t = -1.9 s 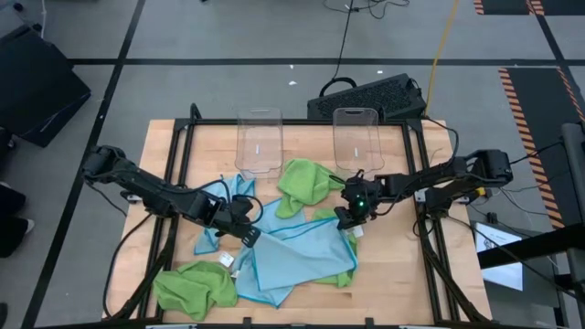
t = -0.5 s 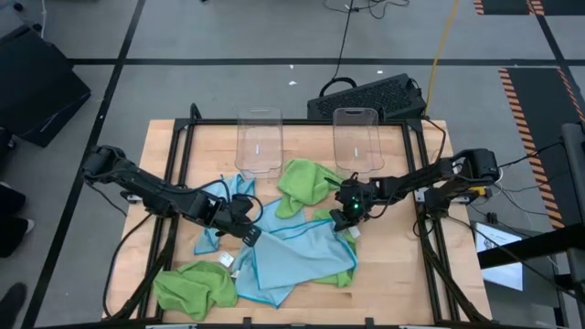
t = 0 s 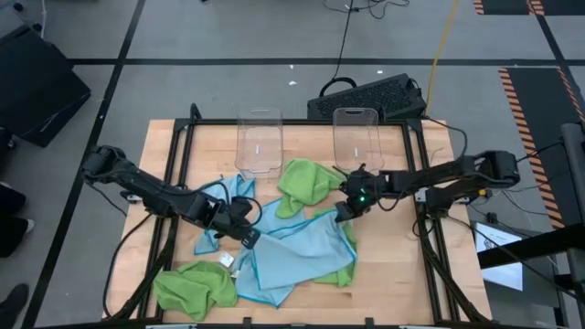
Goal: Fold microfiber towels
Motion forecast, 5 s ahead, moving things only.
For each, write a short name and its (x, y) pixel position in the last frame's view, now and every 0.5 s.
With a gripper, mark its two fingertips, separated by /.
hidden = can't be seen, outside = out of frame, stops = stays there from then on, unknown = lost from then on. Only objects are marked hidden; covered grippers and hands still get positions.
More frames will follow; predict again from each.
robot's left gripper: (252, 230)/(252, 230) (253, 226)/(253, 226) (254, 217)/(255, 218) (245, 215)/(251, 219) (249, 212)/(257, 216) (256, 221)/(262, 225) (286, 230)/(290, 233) (296, 235)/(301, 239) (322, 265)/(327, 270) (304, 264)/(309, 272) (317, 241)/(322, 255)
robot's right gripper: (335, 222)/(335, 222) (348, 221)/(348, 221) (351, 220)/(351, 220) (348, 207)/(355, 205) (351, 208)/(358, 206) (355, 232)/(362, 230) (362, 236)/(367, 231) (366, 245)/(370, 239) (369, 254)/(373, 248) (362, 249)/(369, 246) (357, 247)/(365, 247)

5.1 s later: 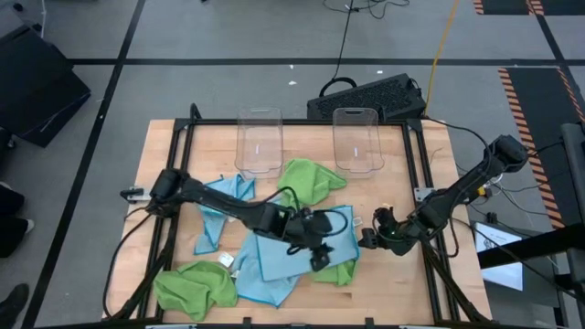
robot's left gripper: (328, 237)/(333, 250) (332, 246)/(335, 261) (333, 242)/(336, 256) (337, 255)/(340, 269) (332, 256)/(335, 270) (327, 261)/(330, 276) (326, 262)/(329, 276) (321, 262)/(325, 276) stops
robot's right gripper: (358, 245)/(366, 245) (358, 247)/(367, 246) (354, 253)/(363, 252) (354, 252)/(362, 250) (357, 261)/(363, 255) (365, 268)/(369, 260) (360, 262)/(365, 256) (359, 262)/(364, 258) (362, 266)/(366, 262) (365, 261)/(365, 261) (366, 247)/(366, 247)

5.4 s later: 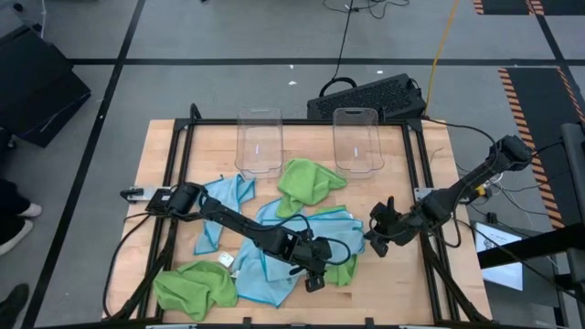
robot's left gripper: (322, 258)/(325, 272) (319, 257)/(322, 271) (317, 260)/(320, 274) (316, 260)/(319, 274) (316, 260)/(319, 274) (309, 253)/(312, 267) (297, 253)/(301, 266) (294, 242)/(299, 256) (285, 225)/(292, 238) (261, 218)/(272, 227) (260, 215)/(271, 224)
robot's right gripper: (364, 237)/(364, 237) (367, 245)/(372, 241) (366, 256)/(372, 250) (360, 262)/(367, 258) (358, 255)/(363, 251) (370, 269)/(370, 269) (380, 269)/(380, 269) (377, 268)/(380, 262) (362, 242)/(369, 242) (359, 231)/(367, 234) (359, 233)/(362, 235)

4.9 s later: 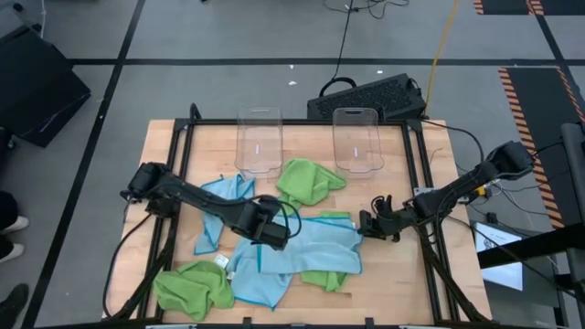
robot's left gripper: (260, 216)/(270, 225) (252, 210)/(263, 218) (253, 212)/(263, 221) (267, 197)/(278, 204) (278, 201)/(281, 213) (275, 209)/(274, 221) (270, 208)/(268, 219) (269, 213)/(268, 221) (267, 217)/(267, 217) (265, 222)/(265, 222) (257, 246)/(258, 246)
robot's right gripper: (358, 233)/(363, 235) (358, 233)/(358, 233) (353, 231)/(353, 231) (347, 218)/(347, 218) (353, 214)/(353, 214) (353, 215)/(353, 215) (353, 216)/(353, 216) (353, 216)/(353, 216) (353, 218)/(353, 218) (353, 216)/(353, 216) (349, 207)/(349, 207)

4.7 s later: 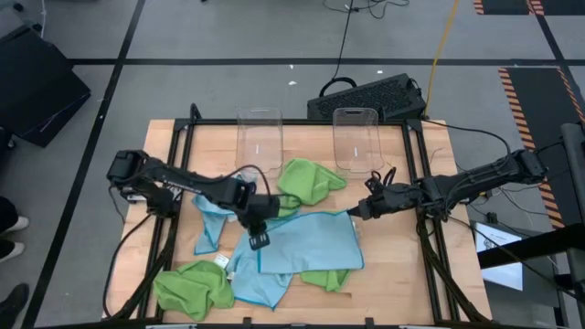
robot's left gripper: (262, 233)/(262, 233) (260, 239)/(260, 239) (259, 225)/(259, 225) (258, 230)/(258, 230) (262, 218)/(262, 218) (261, 211)/(263, 216) (256, 222)/(263, 232) (258, 248)/(262, 262) (247, 264)/(250, 284) stops
robot's right gripper: (347, 212)/(347, 212) (349, 203)/(349, 203) (351, 200)/(351, 200) (351, 203)/(351, 203) (352, 203)/(352, 203) (351, 203)/(354, 202) (354, 225)/(359, 222) (359, 249)/(361, 241) (362, 271)/(363, 259) (363, 277)/(363, 263) (359, 279)/(361, 266)

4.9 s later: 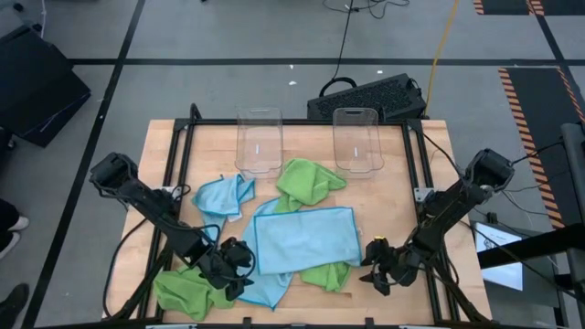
light blue microfiber towel: (307, 240) (307, 240) (307, 240) (312, 240) (315, 241) (316, 241) (316, 241) (316, 241) (316, 241) (319, 244) (327, 248)
robot's left gripper: (250, 267)/(253, 283) (249, 267)/(252, 283) (252, 262)/(255, 278) (253, 260)/(257, 275) (253, 260)/(258, 275) (259, 275)/(261, 291) (271, 279)/(274, 290) (267, 278)/(270, 286) (272, 269)/(275, 277) (271, 277)/(271, 278) (281, 285)/(281, 285)
robot's right gripper: (360, 280)/(361, 266) (357, 270)/(359, 257) (357, 266)/(358, 263) (366, 260)/(366, 260) (372, 257)/(372, 257) (372, 257)/(372, 257) (372, 257)/(372, 257) (372, 258)/(372, 258) (372, 258)/(372, 258) (377, 262)/(377, 262) (394, 256)/(394, 256)

